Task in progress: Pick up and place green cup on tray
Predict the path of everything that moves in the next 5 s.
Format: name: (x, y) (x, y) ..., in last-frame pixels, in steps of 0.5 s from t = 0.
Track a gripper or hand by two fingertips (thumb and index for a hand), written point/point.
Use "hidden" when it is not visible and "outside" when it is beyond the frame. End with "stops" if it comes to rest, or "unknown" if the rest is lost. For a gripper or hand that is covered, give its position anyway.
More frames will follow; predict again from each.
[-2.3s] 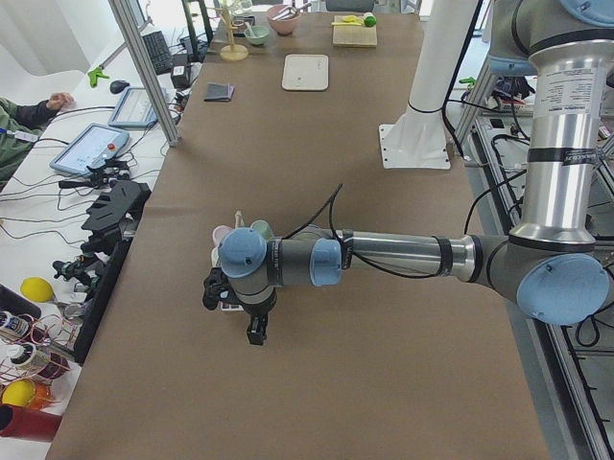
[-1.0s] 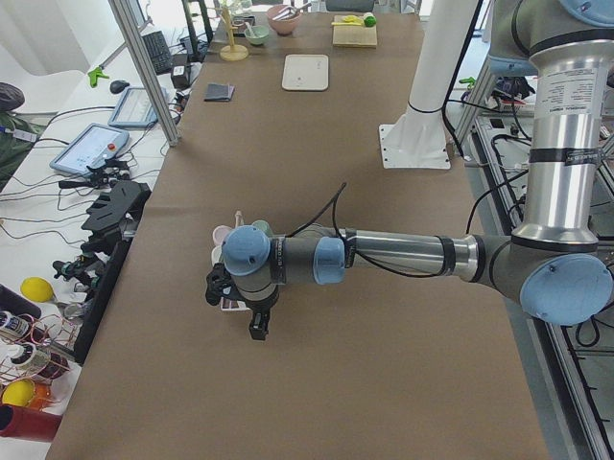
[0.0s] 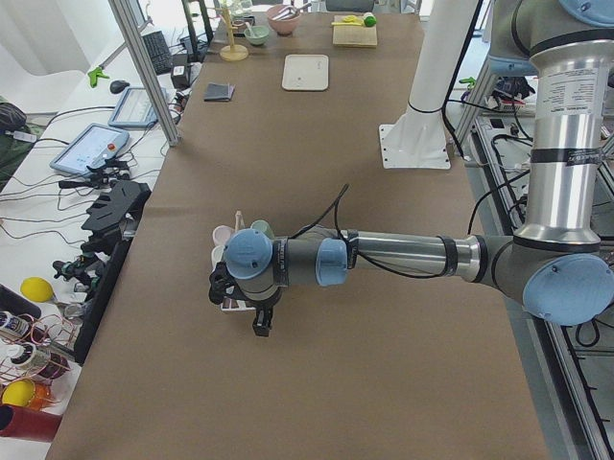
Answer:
cream tray: (305, 72) (305, 72) (305, 72) (305, 72) (305, 72) (305, 72) (305, 72) (305, 72) (304, 72) (303, 73) (302, 86)
person's hand: outside outside outside outside (12, 133)/(20, 137) (21, 136)/(28, 138) (32, 139)/(39, 140) stops
robot's left gripper: (268, 326)/(274, 291) (270, 325)/(280, 291) (264, 310)/(276, 277) (261, 277)/(277, 248) (269, 239)/(290, 220) (266, 218)/(290, 206) (262, 207)/(289, 207) (252, 200)/(280, 211) (246, 198)/(272, 212) (253, 202)/(276, 218) (262, 215)/(283, 229)
robot's right gripper: (293, 6)/outside (297, 8)/(301, 0) (300, 10)/(304, 3) (301, 21)/(306, 13) (302, 35)/(305, 28) (304, 46)/(307, 38) (306, 52)/(308, 45) (306, 56)/(308, 50) (306, 57)/(307, 54) (305, 57)/(305, 56) (302, 57)/(303, 57)

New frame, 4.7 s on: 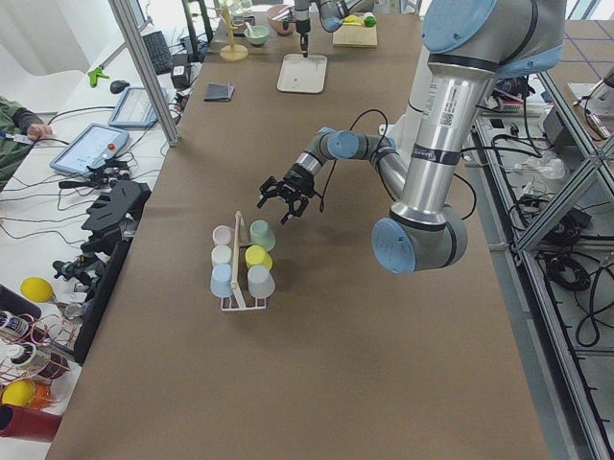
green cup: (262, 235) (262, 235) (262, 235) (262, 235) (261, 235) (261, 234) (259, 231) (256, 221) (252, 211) (252, 196) (254, 176)
cream tray: (302, 74) (301, 94) (301, 114) (303, 136) (305, 146) stops
person's hand: (33, 137)/(41, 137) (33, 137)/(42, 137) (33, 136)/(42, 136) (33, 136)/(42, 137) (25, 132)/(33, 132) (11, 125)/(17, 124) (2, 120)/(7, 119) outside outside outside outside
robot's left gripper: (258, 208)/(279, 223) (262, 217)/(283, 231) (258, 223)/(278, 238) (255, 230)/(275, 245) (253, 232)/(272, 247) (252, 234)/(268, 247) (251, 233)/(265, 244) (250, 228)/(264, 240) (247, 216)/(262, 228) (241, 193)/(255, 207) (244, 166)/(259, 180)
robot's right gripper: (304, 57)/(305, 57) (300, 60)/(300, 60) (296, 85)/(296, 85) (298, 112)/(298, 112) (301, 120)/(301, 119) (300, 117)/(301, 116) (289, 80)/(290, 73) (297, 39)/(297, 31) (310, 17)/(309, 9) (311, 6)/outside (311, 6)/outside

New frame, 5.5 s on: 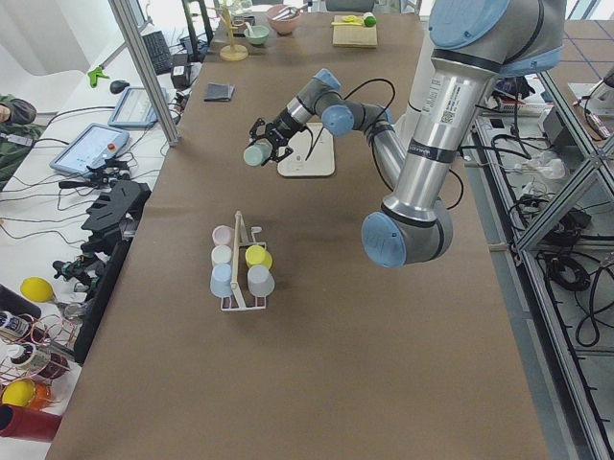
green cup: (257, 153) (265, 146) (273, 138) (280, 131) (289, 124) (296, 125) (300, 129) (302, 133) (303, 136) (303, 140) (304, 143)
person's hand: (3, 119)/(9, 116) (24, 117)/(30, 114) (45, 115)/(51, 111) (63, 113)/(69, 109) stops
robot's left gripper: (248, 150)/(261, 165) (247, 137)/(259, 152) (262, 132)/(275, 143) (275, 121)/(289, 127) (284, 117)/(299, 119) (289, 122)/(304, 121) (294, 127)/(307, 123) (294, 129)/(308, 125) (295, 134)/(308, 129) stops

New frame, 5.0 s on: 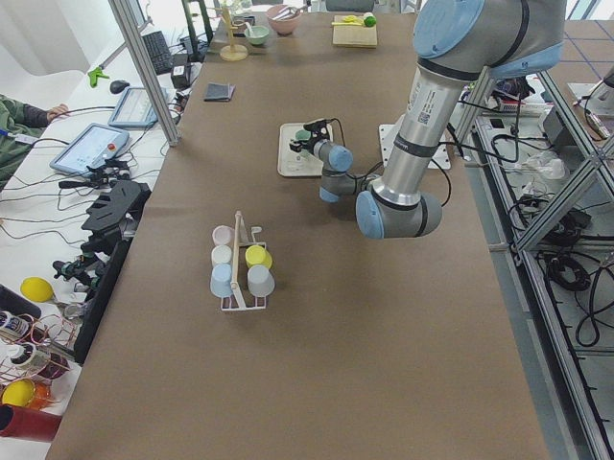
robot's left gripper: (293, 139)/(312, 133) (292, 123)/(311, 118) (279, 124)/(297, 120) (264, 140)/(282, 139) (256, 150)/(273, 150) (241, 162)/(260, 153) (233, 195)/(248, 175) (244, 250)/(253, 222) (267, 303)/(274, 270) (284, 329)/(287, 294) (287, 333)/(289, 298)

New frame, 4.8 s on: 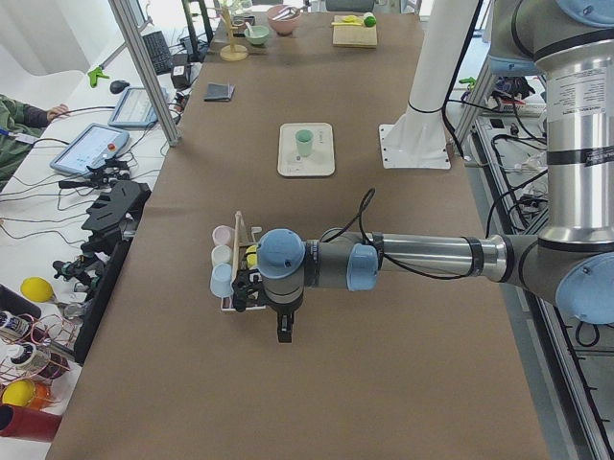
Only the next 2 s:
person's hand: (63, 113)/(69, 109) (63, 113)/(69, 110) (63, 113)/(69, 110) (70, 96)/(76, 93) (79, 74)/(85, 70)
robot's left gripper: (286, 333)/(289, 298) (287, 335)/(289, 300) (290, 339)/(292, 303) (293, 341)/(294, 305) (297, 344)/(298, 308)

